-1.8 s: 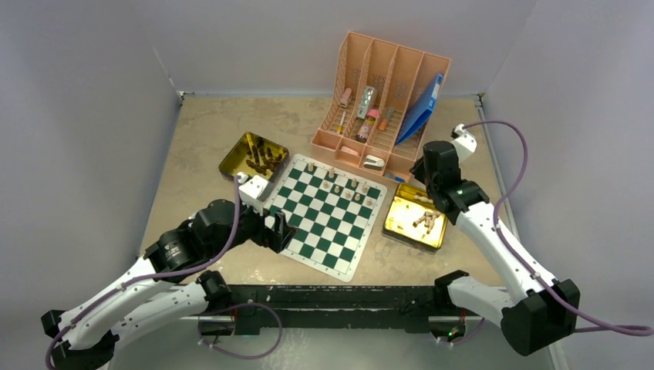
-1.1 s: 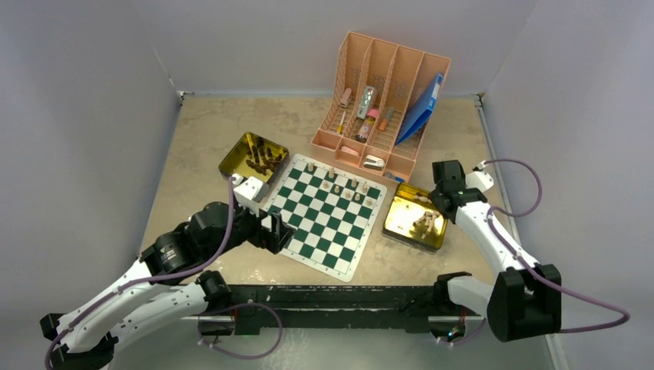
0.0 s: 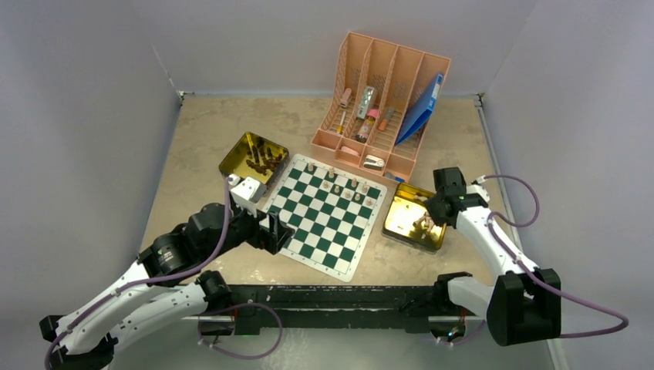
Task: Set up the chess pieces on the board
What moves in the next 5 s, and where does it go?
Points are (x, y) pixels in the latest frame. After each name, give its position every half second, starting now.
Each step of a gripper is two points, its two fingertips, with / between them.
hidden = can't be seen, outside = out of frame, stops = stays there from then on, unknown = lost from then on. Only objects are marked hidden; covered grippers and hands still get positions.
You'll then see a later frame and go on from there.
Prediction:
light wooden pawn: (426, 216) (426, 216) (426, 216) (425, 215) hidden hidden (386, 190) (378, 211) (370, 223) (367, 225) (365, 219)
tall light wooden chess piece: (431, 218) (431, 218) (431, 218) (430, 218) hidden (421, 165) (388, 185) (380, 208) (373, 220) (374, 222) (372, 215)
robot's left gripper: (268, 214)/(294, 229) (267, 216)/(293, 231) (267, 216)/(293, 230) (263, 214)/(289, 227) (265, 214)/(290, 227) (268, 218)/(290, 229) (311, 212)/(328, 219) (355, 186)/(368, 196) (343, 205)/(353, 213) (341, 223)/(344, 224) (350, 224)/(351, 222)
robot's right gripper: (430, 208)/(434, 216) (429, 211)/(433, 219) (429, 206)/(433, 213) (428, 208)/(430, 211) (436, 193)/(437, 195) (420, 168)/(422, 169) (385, 191)/(386, 190) (380, 212)/(380, 210) (374, 224)/(373, 222) (375, 225)/(374, 223) (372, 217)/(372, 215)

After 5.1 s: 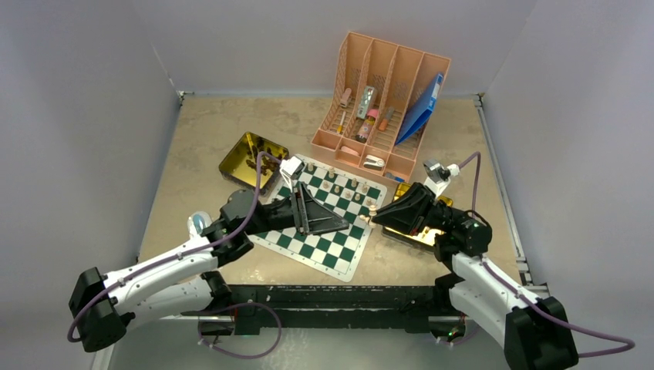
tall light wooden chess piece: (372, 214) (371, 208) (371, 207) (372, 207) (373, 207) (373, 207) (373, 208) (372, 208) (373, 214) (381, 207) (376, 198)
robot's left gripper: (348, 223)/(348, 221) (353, 224)/(355, 221) (358, 216)/(358, 211) (364, 215)/(364, 207) (365, 214)/(364, 207) (365, 213)/(363, 207) (365, 213)/(364, 208) (365, 212)/(364, 209) (358, 209)/(359, 208) (326, 168)/(329, 169) (310, 174)/(312, 174)

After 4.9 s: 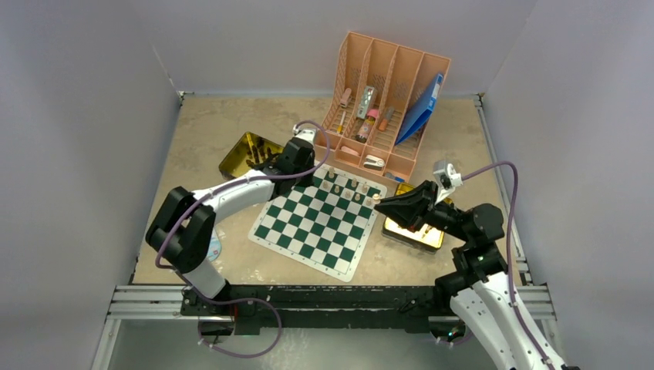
tall light wooden chess piece: (376, 198) (377, 196) (376, 195) (375, 193) (375, 192) (374, 191) (373, 190) (372, 189) (370, 187) (369, 182) (368, 179)
robot's left gripper: (308, 175)/(311, 176) (313, 176)/(315, 176) (315, 177)/(317, 178) (314, 177)/(318, 178) (310, 176)/(317, 178) (313, 170)/(321, 172) (314, 174)/(318, 175) (315, 175)/(318, 176) (313, 176)/(318, 178) (323, 158)/(332, 160) (340, 181)/(343, 189)
robot's right gripper: (376, 203)/(376, 201) (376, 200)/(377, 199) (376, 199)/(377, 197) (376, 198)/(376, 197) (374, 194)/(375, 193) (374, 194)/(375, 193) (374, 193)/(374, 192) (373, 193)/(374, 192) (371, 191)/(371, 189) (369, 185)/(370, 184) (367, 177)/(368, 177)

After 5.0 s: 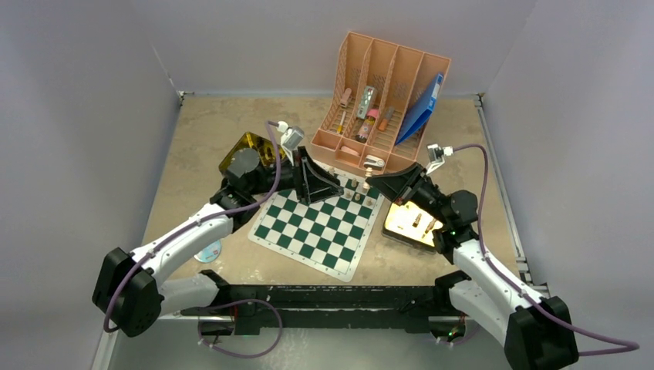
tall light wooden chess piece: (368, 179) (371, 177) (373, 177) (374, 177) (373, 178) (363, 195) (357, 205) (353, 210) (353, 211) (351, 195) hidden
robot's left gripper: (340, 181)/(343, 189) (361, 191)/(361, 197) (374, 187)/(375, 193) (376, 183)/(376, 187) (376, 187)/(376, 189) (361, 205)/(361, 208) (352, 215)/(352, 219) (351, 218)/(352, 222) (353, 215)/(354, 219) (336, 197)/(346, 211) (296, 183)/(312, 200)
robot's right gripper: (367, 177)/(368, 177) (371, 174)/(371, 174) (373, 175)/(372, 175) (374, 176)/(374, 176) (373, 180)/(372, 179) (368, 181)/(370, 175) (363, 190)/(368, 184) (357, 199)/(362, 192) (355, 207)/(357, 204) (356, 192)/(357, 191) (349, 169)/(352, 169)

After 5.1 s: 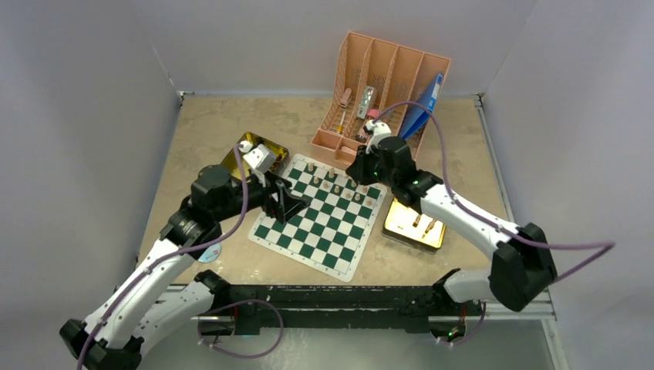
robot's left gripper: (292, 183)/(309, 201) (268, 193)/(288, 212) (262, 192)/(283, 210) stops
robot's right gripper: (349, 170)/(351, 169) (339, 165)/(342, 164) (340, 173)/(342, 172) (340, 176)/(343, 175) (340, 178)/(346, 176) (339, 172)/(347, 170) (372, 170)/(380, 171) (422, 186)/(430, 193) (420, 209)/(428, 217) (416, 217)/(422, 223) (427, 210)/(428, 211)

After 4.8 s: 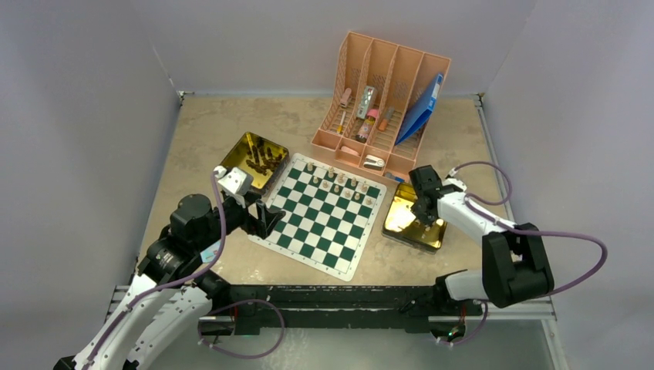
small light wooden chess piece: (417, 220) hidden hidden (332, 199) (332, 202) (330, 204) (329, 204) (330, 204) hidden hidden hidden
robot's left gripper: (262, 195)/(284, 211) (268, 199)/(290, 212) (292, 197)/(309, 205) (314, 192)/(324, 198) (322, 193)/(328, 196) (326, 196)/(331, 197) (328, 200)/(331, 202) (330, 203)/(332, 203) (325, 185)/(327, 186) (321, 159)/(324, 159) (322, 161)/(325, 161)
robot's right gripper: (421, 217)/(422, 218) (425, 182)/(426, 183) (363, 185)/(364, 185) (336, 201)/(337, 200) (333, 205)/(333, 204) (330, 206)/(330, 205) (328, 207)/(329, 206) (328, 208)/(329, 207) (331, 211)/(342, 196) (343, 210)/(359, 191) (350, 202)/(369, 186)

